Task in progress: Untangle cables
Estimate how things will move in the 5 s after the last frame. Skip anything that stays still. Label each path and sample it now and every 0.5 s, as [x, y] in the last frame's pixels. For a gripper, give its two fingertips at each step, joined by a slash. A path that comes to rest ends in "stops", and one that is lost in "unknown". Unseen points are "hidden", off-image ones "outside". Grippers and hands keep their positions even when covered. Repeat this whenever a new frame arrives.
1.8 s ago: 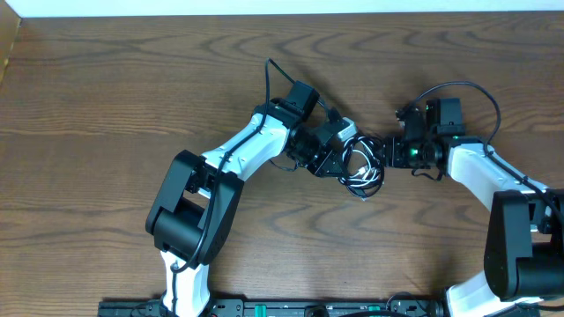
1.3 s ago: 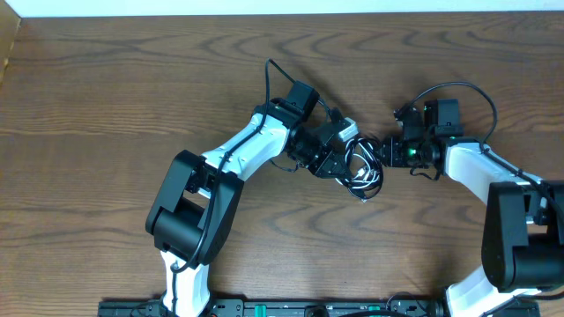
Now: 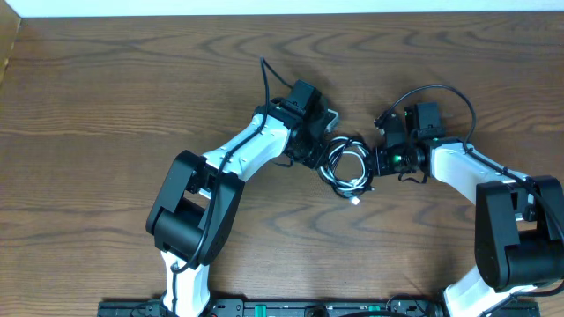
black cable: [346, 166] [344, 169] [342, 172] [340, 175] [340, 175] [341, 174] stops
robot's left gripper: [316, 155]/[328, 161] [314, 142]/[328, 148] [342, 150]/[349, 153] [339, 151]/[349, 155] [333, 151]/[343, 156] [335, 159]/[336, 159] [337, 160]/[338, 160] [338, 161]/[340, 161] [339, 161]/[340, 161] [336, 156]/[347, 163] [342, 153]/[343, 154]
robot's right gripper: [366, 162]/[366, 162] [361, 167]/[361, 167] [361, 167]/[361, 167] [361, 167]/[361, 167] [361, 167]/[361, 167] [357, 167]/[362, 168] [362, 159]/[370, 159] [369, 162]/[377, 162] [361, 165]/[369, 164] [363, 164]/[363, 164] [363, 164]/[363, 164]

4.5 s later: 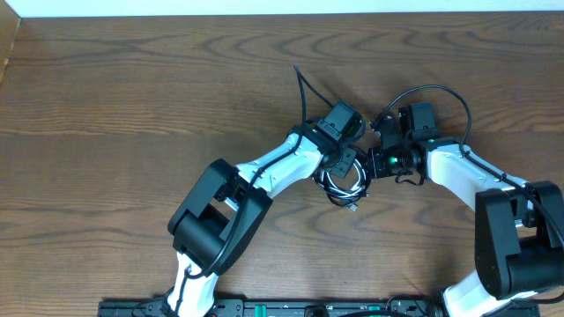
black cable: [344, 174] [344, 171] [347, 162] [351, 160] [348, 168] [344, 170] [344, 168] [341, 168] [337, 169] [330, 167] [319, 162]
white cable: [344, 177] [341, 177] [342, 168] [345, 166] [338, 176] [333, 180] [332, 179] [331, 179] [328, 178] [320, 176] [307, 172]
robot's left gripper: [336, 156]/[347, 163] [342, 153]/[343, 154] [343, 139]/[344, 140] [348, 157]/[349, 158] [354, 159]/[355, 160] [339, 155]/[355, 165] [302, 154]/[325, 155] [312, 160]/[332, 159] [314, 167]/[315, 167] [309, 148]/[310, 149] [314, 127]/[316, 127]
robot's right gripper: [363, 164]/[363, 164] [363, 164]/[363, 164] [363, 163]/[363, 163] [372, 155]/[372, 155] [365, 157]/[365, 157] [367, 156]/[367, 156] [367, 156]/[367, 156] [365, 157]/[365, 157] [364, 157]/[364, 157] [366, 151]/[374, 152] [354, 149]/[367, 149]

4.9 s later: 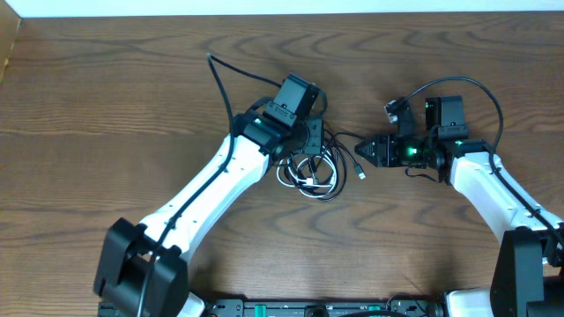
black cable: [322, 162] [307, 161] [292, 161] [284, 166] [288, 157] [289, 141] [285, 138] [291, 137] [300, 136] [313, 136] [341, 138]
white cable: [308, 173] [304, 167] [299, 161] [300, 176] [307, 173] [308, 151] [300, 145] [307, 142] [316, 141] [328, 143] [346, 157]
robot's left gripper: [313, 133]/[314, 133] [315, 91]/[316, 91] [290, 73]/[292, 74] [274, 64]/[276, 65] [276, 44]/[279, 45] [274, 35]/[276, 36] [268, 38]/[270, 39] [266, 39]/[268, 40] [271, 47]/[273, 47] [258, 82]/[290, 83] [298, 127]/[337, 145]
robot's right gripper: [356, 149]/[367, 149] [348, 152]/[362, 150] [336, 158]/[351, 154] [329, 152]/[347, 147] [311, 140]/[322, 129] [296, 144]/[303, 131] [287, 129]/[300, 116] [280, 128]/[293, 115] [288, 122]/[288, 122] [329, 102]/[329, 102] [352, 109]/[352, 109]

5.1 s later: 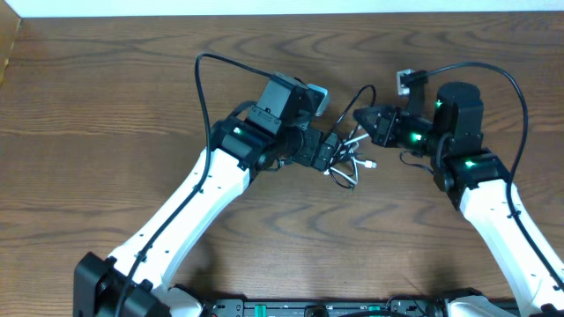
black cable: [346, 138] [342, 145] [345, 148] [348, 151] [348, 150] [339, 133] [338, 133] [342, 142] [346, 143] [355, 144] [364, 146]
white cable: [350, 159] [353, 173] [356, 175] [358, 177] [356, 176] [335, 164] [331, 164] [337, 171] [340, 171] [348, 169] [358, 168]
robot's left gripper: [297, 129]/[336, 147] [272, 121]/[309, 126] [290, 145]/[325, 143] [320, 169]/[357, 161] [331, 175]/[339, 173] [319, 157]/[321, 157] [291, 147]/[304, 141] [289, 152]/[311, 143] [314, 161]/[333, 155] [284, 170]/[286, 170] [218, 161]/[219, 160]
robot's right gripper: [356, 115]/[356, 115] [372, 145]/[372, 145] [376, 149]/[376, 149] [379, 151]/[379, 151] [380, 152]/[380, 152] [379, 149]/[379, 149] [371, 137]/[371, 137] [368, 134]/[368, 134] [371, 135]/[371, 135] [389, 138]/[389, 138] [410, 143]/[410, 143]

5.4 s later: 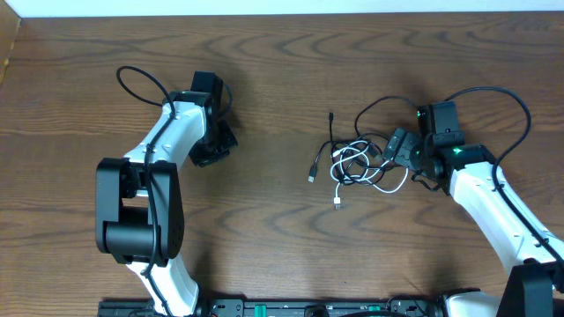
white cable: [360, 170] [358, 170] [356, 169] [352, 158] [348, 130] [354, 133] [355, 137] [354, 141] [354, 141] [354, 141] [355, 134]
robot's left gripper: [218, 158]/[220, 157] [218, 160]/[221, 158] [226, 157]/[228, 156] [274, 146]/[288, 142] [301, 139]/[315, 139] [294, 143]/[313, 145] [289, 142]/[310, 144] stops
robot's right gripper: [389, 146]/[426, 164] [385, 176]/[397, 181] [385, 175]/[385, 175] [359, 135]/[359, 135] [363, 104]/[363, 104] [371, 83]/[371, 83] [364, 99]/[364, 99] [364, 99]/[364, 99] [364, 101]/[364, 101] [363, 102]/[363, 102] [360, 92]/[360, 92]

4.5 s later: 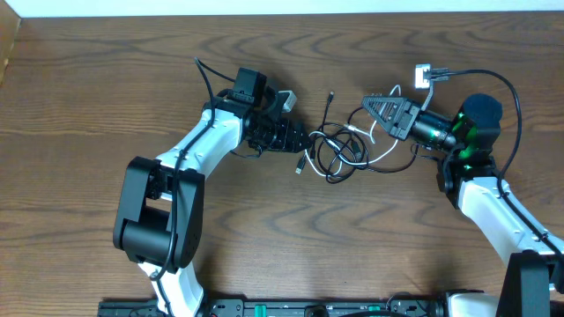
black cable: [354, 146] [355, 146] [358, 144] [361, 142] [365, 142] stops
white cable: [354, 141] [355, 134] [360, 127] [378, 98] [395, 71] [416, 66] [452, 62] [470, 66] [481, 78] [511, 84] [521, 95]
robot's right gripper: [363, 102]/[363, 102] [360, 92]/[360, 92] [371, 81]/[371, 81] [414, 36]/[414, 36] outside outside outside outside outside outside [547, 84]/[547, 84]

